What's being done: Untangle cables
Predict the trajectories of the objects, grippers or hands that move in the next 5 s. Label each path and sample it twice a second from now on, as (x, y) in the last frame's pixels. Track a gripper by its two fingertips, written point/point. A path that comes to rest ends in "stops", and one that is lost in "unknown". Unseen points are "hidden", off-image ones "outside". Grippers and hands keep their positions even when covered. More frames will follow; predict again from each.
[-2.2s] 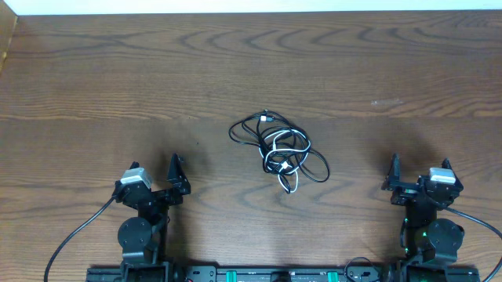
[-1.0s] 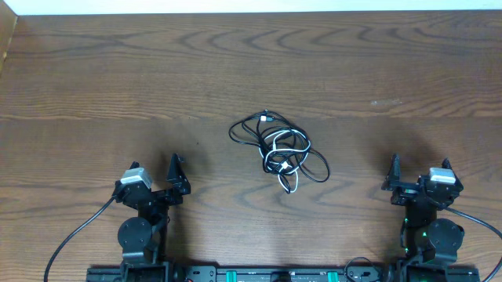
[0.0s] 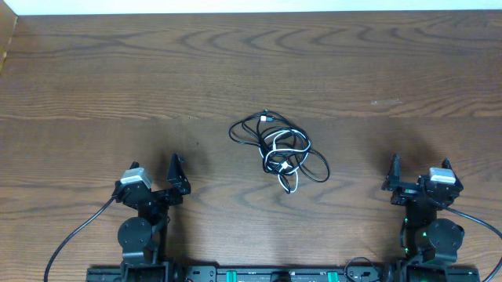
left gripper: (135, 162)/(175, 154) (132, 163)/(173, 155) (129, 164)/(172, 157) (124, 150)/(170, 143) (127, 143)/(180, 137) (160, 130)/(211, 132) (180, 125)/(229, 130) (193, 118)/(240, 123) (208, 112)/(251, 115) (216, 117)/(255, 121) (221, 123)/(259, 128)

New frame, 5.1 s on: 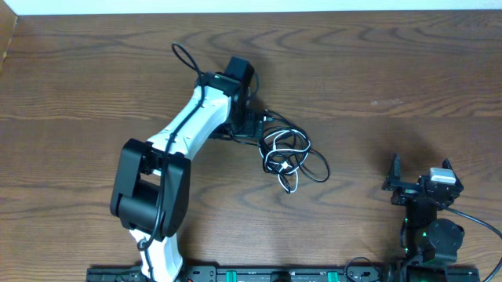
black cable: (278, 146) (279, 146) (281, 147) (286, 151) (286, 151) (243, 121) (238, 120) (234, 119) (234, 119) (235, 121) (243, 125)
white cable: (285, 156) (286, 156) (288, 157) (293, 163) (293, 164) (246, 132) (240, 133) (235, 134) (235, 134) (236, 134) (240, 138)
left gripper: (222, 124)/(260, 129) (227, 125)/(262, 132) (234, 128)/(256, 133) (243, 131)/(248, 132) (242, 129)/(247, 131) (229, 94)/(235, 96) (217, 98)/(244, 102) (209, 103)/(250, 109) (212, 111)/(248, 118) (215, 122)/(245, 129) (225, 126)/(237, 129)

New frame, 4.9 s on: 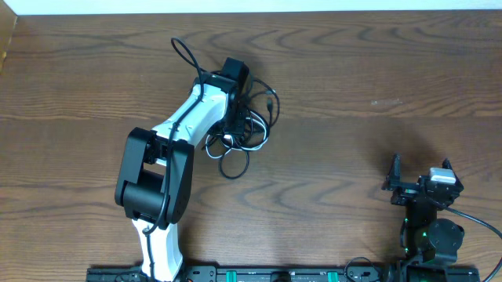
black cable: (241, 124) (253, 132) (256, 122) (276, 118) (298, 118) (321, 118) (315, 134) (317, 150) (327, 149) (340, 144) (323, 122)
white cable: (239, 136) (243, 143) (250, 133) (267, 128) (287, 127) (308, 125) (299, 140) (303, 152) (314, 148) (327, 141) (309, 120)
left gripper: (224, 126)/(238, 129) (231, 127)/(235, 128) (233, 115)/(238, 117) (248, 110)/(252, 113) (268, 108)/(271, 112) (288, 107)/(291, 111) (285, 120)/(288, 124) (292, 129)/(295, 134) (312, 124)/(313, 129) (333, 115)/(334, 120) (315, 92)/(316, 97)
right gripper: (395, 154)/(446, 158) (395, 154)/(446, 158) (395, 154)/(446, 158) (393, 152)/(443, 155) (374, 162)/(418, 152) (346, 179)/(381, 148) (334, 187)/(357, 141) (333, 173)/(355, 131) (330, 169)/(349, 130) (326, 168)/(342, 132) (322, 157)/(345, 125)

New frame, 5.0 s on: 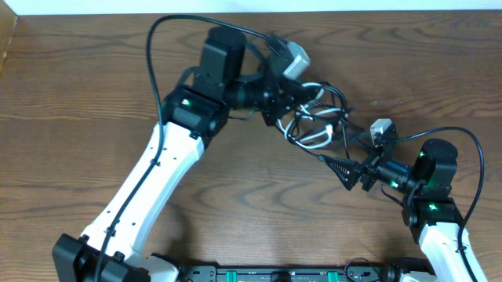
black cable: (323, 122) (321, 126) (320, 129) (317, 126) (302, 111) (331, 125) stops
white cable: (309, 120) (309, 125) (309, 129) (308, 124) (293, 105) (339, 123) stops
left gripper: (315, 92)/(316, 97) (317, 98)/(317, 102) (318, 102)/(318, 107) (307, 95)/(307, 100) (253, 61)/(253, 67) (220, 58)/(224, 74) (268, 90)/(275, 114) (292, 101)/(296, 129) (306, 107)/(306, 136) (310, 111)/(305, 139) (311, 119)/(306, 137)
right gripper: (322, 157)/(345, 125) (329, 151)/(347, 125) (336, 144)/(348, 127) (342, 137)/(345, 134) (355, 143)/(357, 140) (373, 145)/(376, 143) (368, 144)/(371, 141) stops

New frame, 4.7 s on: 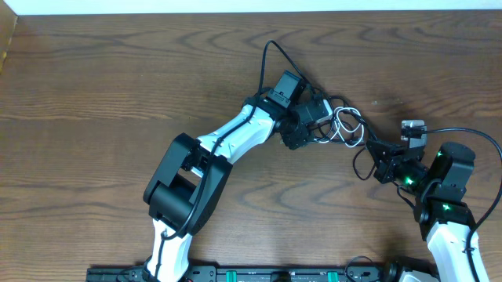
black cable: (330, 125) (331, 125) (333, 128) (329, 126) (317, 119) (302, 112) (285, 106) (278, 102) (318, 118) (335, 126) (344, 133)
white cable: (336, 123) (338, 124) (333, 126) (326, 122) (314, 117) (293, 110) (265, 99) (255, 91) (297, 116) (313, 130) (320, 138)
left gripper: (312, 112)/(304, 140) (311, 123)/(307, 135) (310, 116)/(308, 121) (293, 92)/(293, 96) (260, 70)/(264, 73) (226, 60)/(231, 62) (223, 70)/(229, 72) (236, 80)/(242, 82) (304, 115)/(308, 119) (337, 139)/(341, 145) (354, 151)/(362, 169)
right gripper: (367, 143)/(370, 141) (367, 144)/(370, 142) (367, 146)/(370, 143) (378, 152)/(381, 149) (390, 159)/(394, 156) (394, 162)/(398, 160) (371, 149)/(385, 149) (354, 143)/(378, 139) (339, 147)/(368, 133) (341, 149)/(367, 127) (351, 149)/(368, 127)

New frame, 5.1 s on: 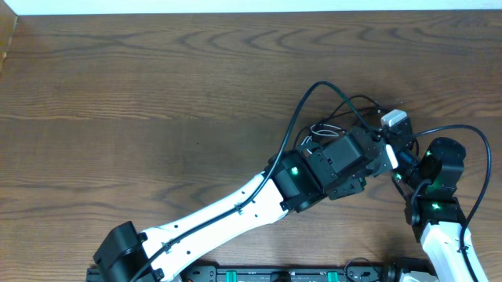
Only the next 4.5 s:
black cable: (345, 135) (344, 135) (347, 143) (353, 153) (353, 153) (352, 152) (352, 152) (352, 152) (351, 152) (344, 145)
white cable: (321, 140) (316, 143) (315, 158) (322, 155) (322, 155) (323, 156) (323, 156) (323, 156) (325, 157) (311, 151)
left gripper: (357, 153)/(366, 174) (337, 133)/(351, 164) (298, 107)/(334, 152) (282, 101)/(320, 146) (291, 111)/(321, 150) (295, 118)/(324, 154) (296, 121)/(324, 156) (299, 127)/(322, 158) (309, 152)/(313, 156) (304, 139)/(308, 143)
right gripper: (353, 149)/(369, 128) (367, 145)/(371, 141) (395, 155)/(401, 153) (400, 162)/(412, 161) (397, 162)/(417, 163) (395, 162)/(421, 164) stops

